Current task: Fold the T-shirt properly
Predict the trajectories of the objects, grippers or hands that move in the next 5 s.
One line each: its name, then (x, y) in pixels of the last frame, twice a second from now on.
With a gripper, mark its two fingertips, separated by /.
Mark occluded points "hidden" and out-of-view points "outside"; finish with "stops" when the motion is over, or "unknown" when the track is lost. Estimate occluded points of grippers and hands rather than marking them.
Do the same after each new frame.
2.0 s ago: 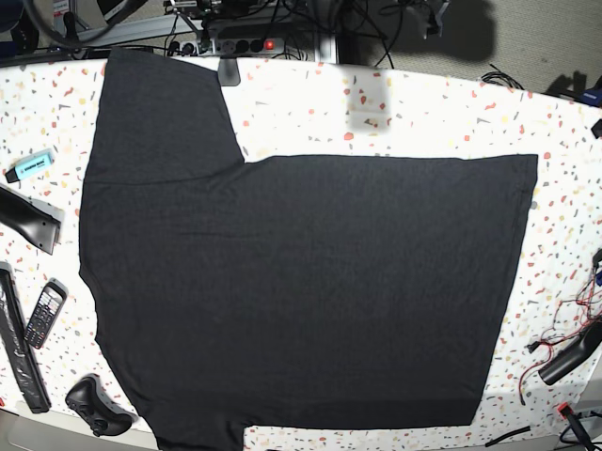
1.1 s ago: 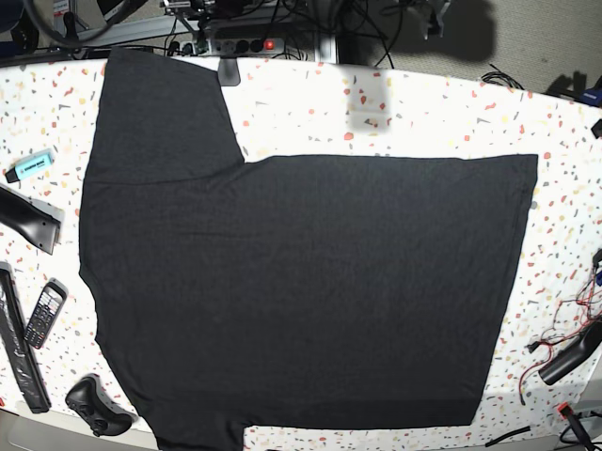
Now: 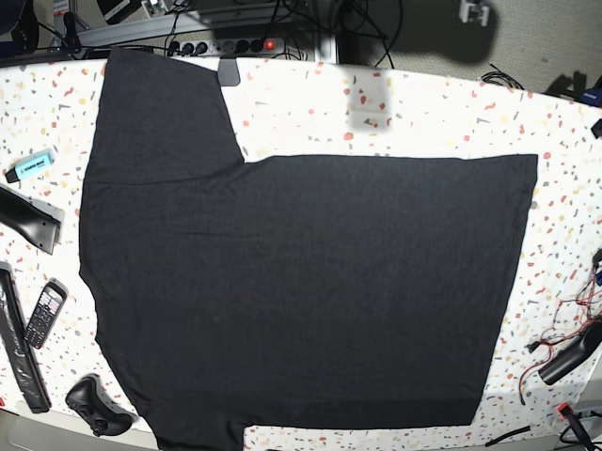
robot's left gripper: (464, 3)/(454, 1) (504, 32)/(494, 27) (538, 106)/(524, 91) (534, 154)/(522, 136) (521, 174)/(510, 157) (525, 176)/(515, 159) (512, 184)/(505, 168) (511, 170)/(511, 169) stops
robot's right gripper: outside (149, 31)/(143, 35) (126, 73)/(120, 79) (125, 95)/(118, 100) (119, 116)/(113, 121) (118, 114)/(112, 119) (116, 111)/(110, 116) (109, 110)/(102, 115) (89, 112)/(68, 136) (96, 93)/(81, 117) (121, 111)/(107, 135)

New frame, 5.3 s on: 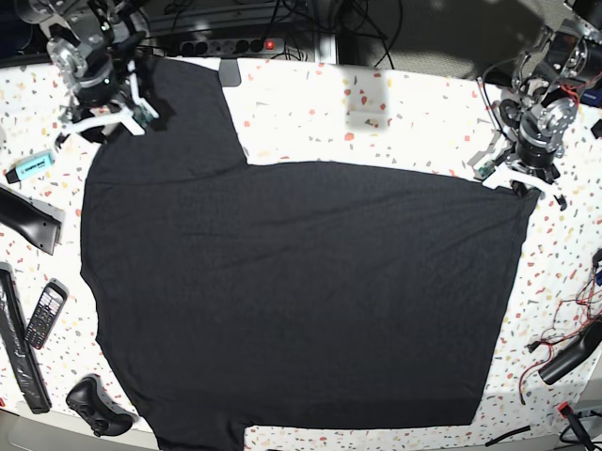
black T-shirt: (283, 277) (284, 279) (285, 279) (287, 272) (290, 258) (292, 253) (293, 252) (293, 252) (293, 252) (294, 251) (290, 240)
robot's left gripper: (512, 169)/(511, 168) (512, 169)/(511, 168) (511, 168)/(511, 168) (505, 145)/(504, 144) (522, 142)/(521, 142) (522, 120)/(522, 119) (518, 127)/(518, 127) (516, 132)/(515, 131) stops
robot's right gripper: (140, 109)/(127, 131) (158, 111)/(148, 136) (154, 137)/(154, 138) (131, 120)/(130, 121) (114, 85)/(113, 85) (111, 29)/(110, 29) (95, 74)/(79, 94) (84, 88)/(74, 110) (139, 95)/(133, 115) (155, 95)/(155, 96) (137, 76)/(137, 77)

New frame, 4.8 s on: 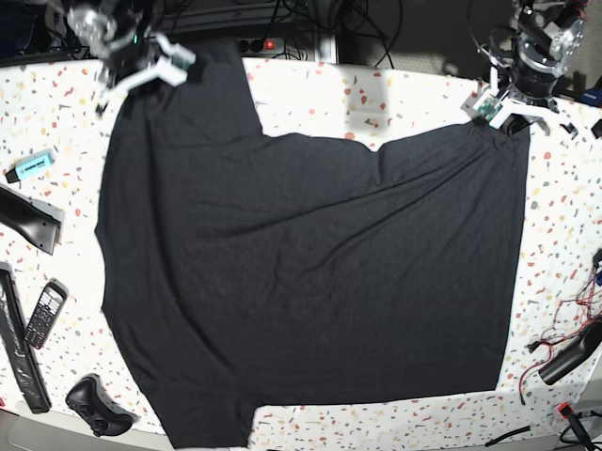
black T-shirt: (294, 251) (284, 224) (278, 227) (278, 251) (276, 261) (275, 266) stops
robot's left gripper: (513, 136)/(512, 135) (526, 132)/(525, 132) (555, 170)/(555, 169) (556, 202)/(555, 201) (540, 228)/(539, 227) (540, 257)/(539, 256) (530, 249)/(529, 249) (553, 263)/(539, 253) (532, 208)/(520, 193) (518, 242)/(518, 242) (490, 245)/(489, 245)
robot's right gripper: (149, 89)/(149, 90) (104, 43)/(104, 44) (70, 97)/(70, 97) (80, 158)/(79, 159) (74, 199)/(73, 200) (72, 215)/(71, 215) (74, 215)/(73, 215) (78, 217)/(64, 225) (93, 174)/(78, 184) (90, 177)/(89, 178) (113, 201)/(113, 201)

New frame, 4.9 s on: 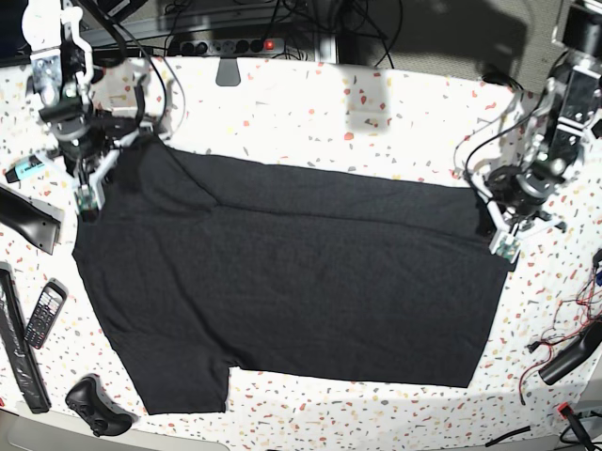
black T-shirt: (275, 268) (275, 268) (279, 244) (284, 220) (287, 203) (290, 196) stops
robot's left gripper: (495, 242)/(495, 242) (476, 216)/(476, 216) (485, 174)/(485, 174) (496, 133)/(496, 133) (495, 115)/(495, 115) (527, 150)/(527, 149) (567, 269)/(551, 266) (543, 314)/(529, 315) (521, 296)/(506, 296) (513, 288)/(498, 289) (496, 287)/(495, 287)
robot's right gripper: (108, 191)/(108, 191) (112, 171)/(112, 171) (113, 127)/(113, 127) (89, 95)/(89, 96) (84, 79)/(84, 79) (61, 112)/(61, 112) (61, 201)/(42, 204) (60, 208)/(41, 210) (61, 190)/(43, 192) (61, 190)/(43, 192) (60, 200)/(42, 202)

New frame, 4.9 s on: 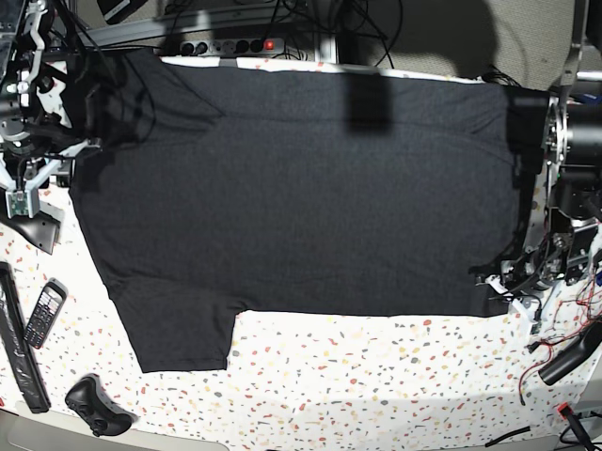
black T-shirt: (290, 196) (290, 196) (290, 196) (290, 196) (290, 196) (290, 196) (290, 196) (289, 201) (290, 194) (292, 177) (289, 163)
robot's left gripper: (496, 286)/(495, 286) (498, 284)/(497, 284) (498, 286)/(496, 286) (497, 285)/(496, 285) (497, 284)/(496, 284) (497, 284)/(496, 284) (497, 284)/(496, 284) (485, 310)/(484, 310) (527, 288)/(526, 288) (551, 274)/(549, 275) (550, 230)/(549, 231)
robot's right gripper: (61, 192)/(43, 194) (58, 237)/(40, 238) (64, 260)/(50, 258) (75, 310)/(58, 305) (113, 282)/(96, 281) (102, 265)/(85, 265) (114, 260)/(108, 259) (115, 300)/(114, 300) (102, 265)/(101, 265) (69, 231)/(68, 231) (50, 202)/(49, 202)

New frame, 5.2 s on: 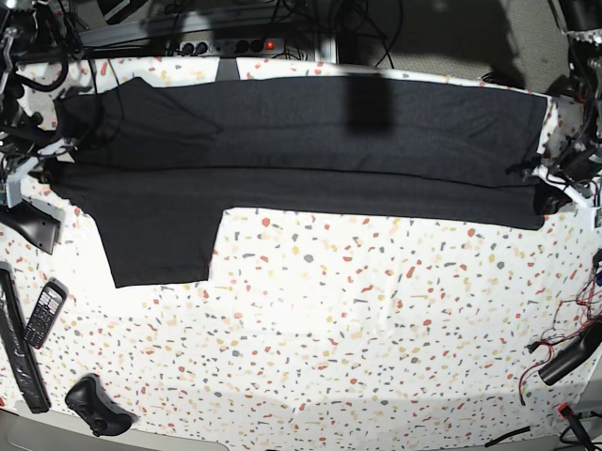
robot's left gripper: (549, 220)/(548, 220) (565, 199)/(552, 200) (569, 212)/(549, 215) (550, 225)/(530, 229) stops
robot's right gripper: (50, 187)/(49, 187) (63, 167)/(45, 169) (111, 259)/(93, 260) (131, 277)/(114, 278) (120, 255)/(118, 254) (117, 311)/(117, 311) (140, 287)/(122, 290) (146, 274)/(128, 274) (141, 267)/(140, 267) (154, 286)/(153, 286) (208, 221)/(207, 222)

